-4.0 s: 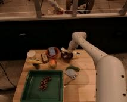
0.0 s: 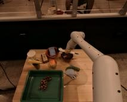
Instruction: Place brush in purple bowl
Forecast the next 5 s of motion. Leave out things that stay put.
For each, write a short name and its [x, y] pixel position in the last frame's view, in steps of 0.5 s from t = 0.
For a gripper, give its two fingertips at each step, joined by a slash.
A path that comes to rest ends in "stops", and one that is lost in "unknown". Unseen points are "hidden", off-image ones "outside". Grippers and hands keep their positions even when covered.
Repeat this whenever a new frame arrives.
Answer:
robot's right gripper: [65, 55]/[65, 52] [65, 58]/[65, 50] [66, 58]/[66, 49] stops

